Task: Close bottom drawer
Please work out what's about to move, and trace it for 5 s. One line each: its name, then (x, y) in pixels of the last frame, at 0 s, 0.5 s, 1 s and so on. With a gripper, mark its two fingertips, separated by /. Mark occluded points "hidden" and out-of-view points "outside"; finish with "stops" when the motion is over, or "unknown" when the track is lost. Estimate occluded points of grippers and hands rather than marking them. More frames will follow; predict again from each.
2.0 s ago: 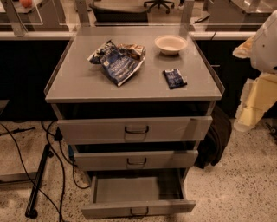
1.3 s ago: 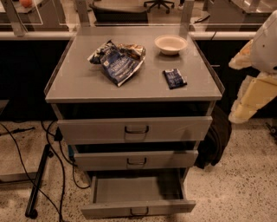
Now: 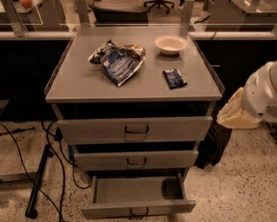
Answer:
robot gripper with yellow fingers: (218, 117)/(218, 121) (206, 132)/(206, 136) (202, 137)/(202, 141) (198, 155)/(197, 160) (196, 173)/(196, 182) (192, 180)/(192, 188) (187, 187)/(187, 195) (184, 196)/(184, 203) (178, 208)/(178, 213) (179, 210)/(179, 215) (180, 213)/(179, 218)

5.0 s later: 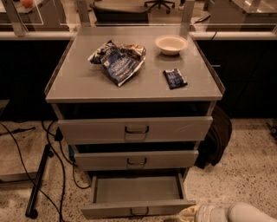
gray drawer with black handle: (138, 195) (138, 195) (138, 195) (138, 195) (138, 195) (138, 195) (138, 195) (138, 195) (138, 193) (138, 189) (138, 186)
robot gripper with yellow fingers: (180, 213)/(179, 218) (177, 219)/(177, 220) (173, 220)/(172, 220) (171, 220)/(170, 220) (171, 219)/(170, 220) (171, 216)/(170, 220) (171, 213)/(171, 217) (168, 209)/(168, 213) (165, 204)/(165, 207) (163, 197)/(162, 200) (161, 190)/(161, 193)

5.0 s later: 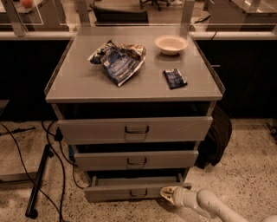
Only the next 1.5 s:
gray drawer with black handle: (138, 186) (137, 183) (137, 180) (137, 179)
robot gripper with yellow fingers: (161, 190)/(161, 193) (159, 186)/(159, 189) (158, 182)/(157, 185) (157, 180)/(156, 183)

